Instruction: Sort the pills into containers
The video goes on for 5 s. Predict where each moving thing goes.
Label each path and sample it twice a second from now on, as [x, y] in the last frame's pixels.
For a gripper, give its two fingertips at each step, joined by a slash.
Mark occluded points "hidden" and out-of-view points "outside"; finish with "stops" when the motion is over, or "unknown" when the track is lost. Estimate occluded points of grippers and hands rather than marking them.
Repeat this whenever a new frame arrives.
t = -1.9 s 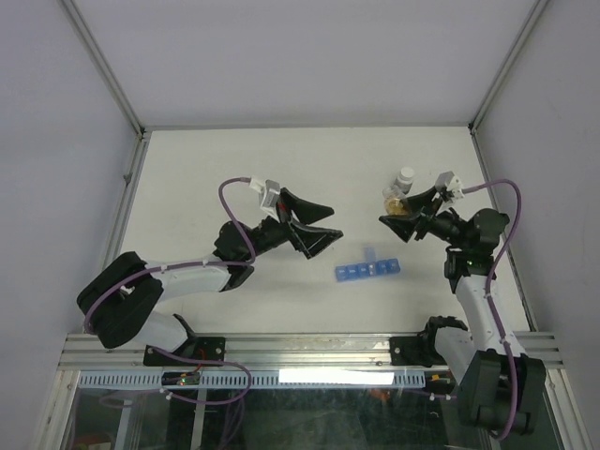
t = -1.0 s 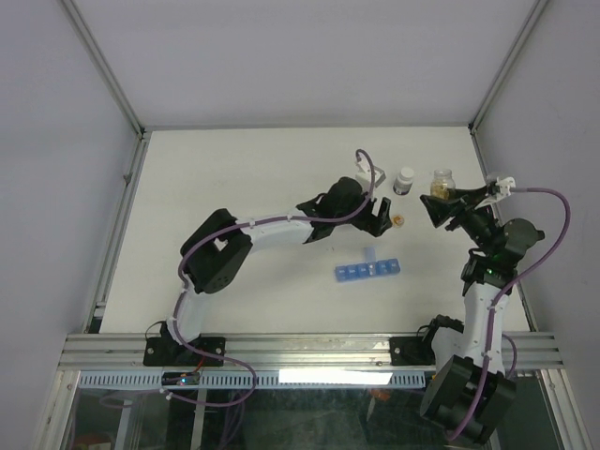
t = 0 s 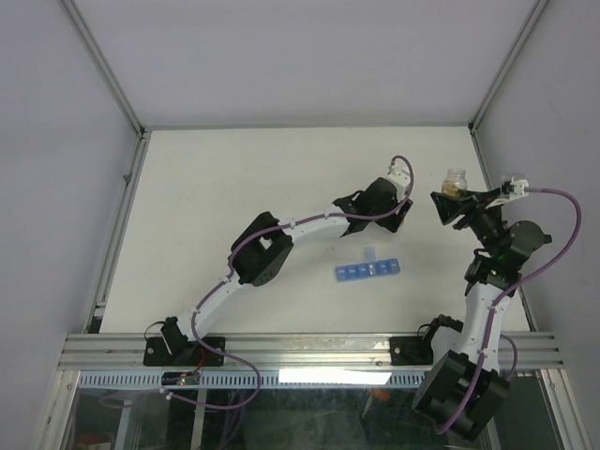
clear pill bottle: [455, 185] [455, 185] [456, 185] [456, 185] [453, 186] [427, 196] [387, 212] [372, 226] stops
small bottle cap: hidden hidden hidden hidden hidden hidden [340, 218] [343, 216] [349, 215] [355, 219] [358, 219]
robot's left gripper: [384, 210]/[401, 221] [390, 215]/[405, 227] [391, 214]/[403, 224] [393, 215]/[402, 222] [378, 216]/[388, 223] [332, 208]/[339, 212] [338, 215]/[339, 219] [343, 212]/[344, 214] [352, 211]/[353, 213] [355, 212]/[356, 215] [356, 213]/[358, 216]
robot's right gripper: [436, 191]/[450, 187] [436, 191]/[450, 187] [437, 190]/[451, 187] [437, 190]/[451, 187] [436, 192]/[449, 189] [410, 204]/[420, 197] [374, 228]/[379, 214] [361, 244]/[364, 227] stops

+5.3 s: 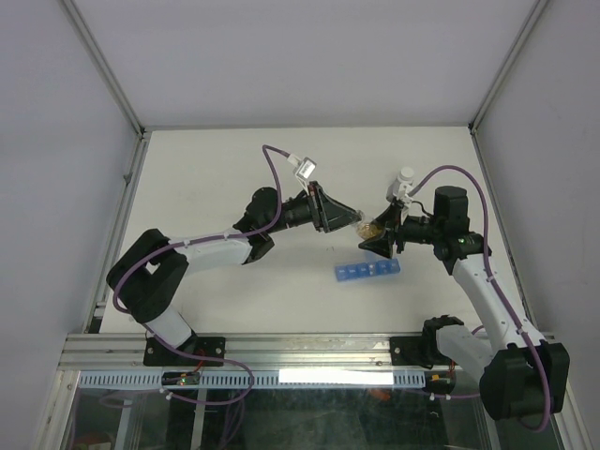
robot's left gripper: [357, 213]/[360, 216] [358, 213]/[363, 218] [361, 216]/[362, 228] [360, 214]/[359, 231] [354, 210]/[354, 241] [333, 210]/[340, 233] [338, 208]/[354, 220] [349, 212]/[362, 220] [353, 215]/[363, 222] [358, 217]/[365, 223] [356, 224]/[354, 239]

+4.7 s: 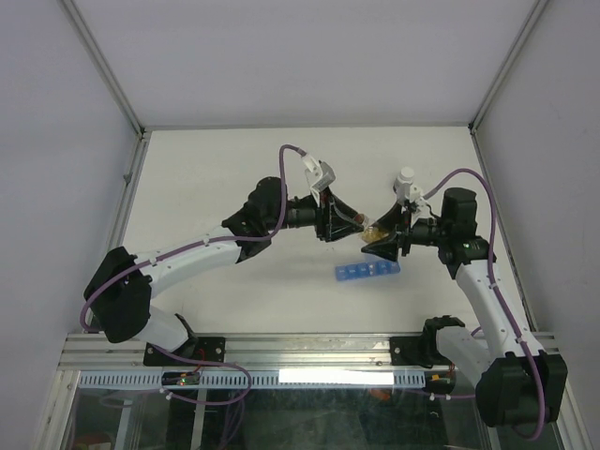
robot's left gripper: [360, 218]/[364, 229] [358, 221]/[355, 236] [352, 203]/[352, 241] [333, 206]/[340, 222] [343, 214]/[353, 223] [351, 217]/[359, 224] [356, 223]/[361, 228] [358, 222]/[363, 228] [354, 220]/[365, 236] [354, 218]/[361, 226] [356, 217]/[363, 225]

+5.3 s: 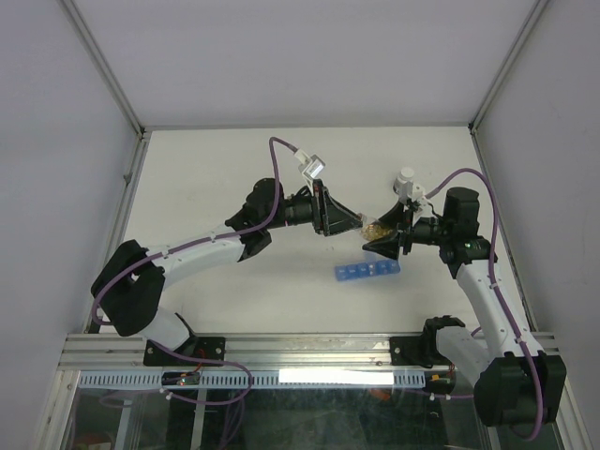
robot's left gripper: [358, 218]/[362, 223] [360, 221]/[361, 231] [364, 219]/[358, 234] [354, 190]/[355, 227] [338, 219]/[346, 237] [345, 207]/[359, 216] [358, 210]/[370, 217] [364, 214]/[374, 219] [364, 215]/[376, 222] [363, 214]/[375, 220] [361, 209]/[371, 215]

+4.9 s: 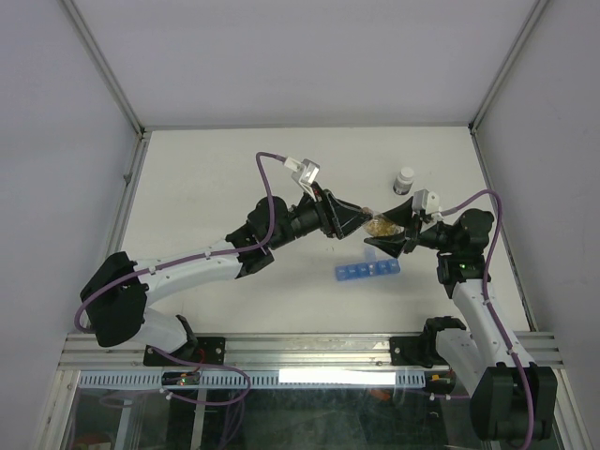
robot's left gripper: [361, 209]/[371, 215] [361, 210]/[371, 216] [362, 210]/[371, 216] [366, 212]/[373, 218] [371, 213]/[371, 227] [367, 191]/[368, 229] [334, 191]/[346, 212] [351, 215]/[369, 226] [361, 213]/[375, 222] [369, 217]/[378, 223] [370, 222]/[373, 235]

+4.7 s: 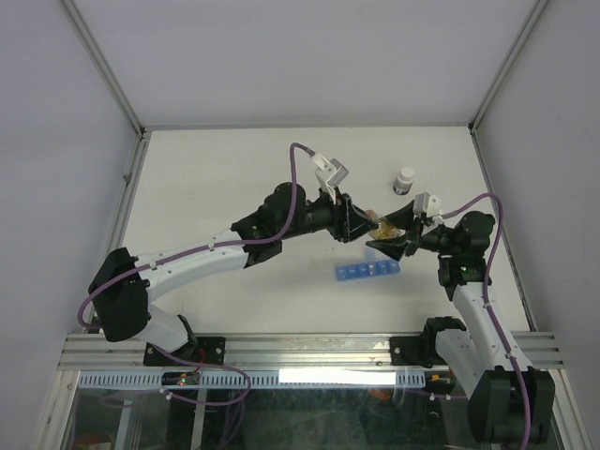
robot's left gripper: [370, 217]/[378, 225] [370, 222]/[368, 235] [354, 203]/[357, 240] [361, 210]/[373, 233] [363, 206]/[380, 221] [370, 213]/[381, 223] [372, 217]/[380, 227] [377, 212]/[380, 242] [357, 193]/[370, 229] [369, 208]/[385, 234] [376, 214]/[386, 228]

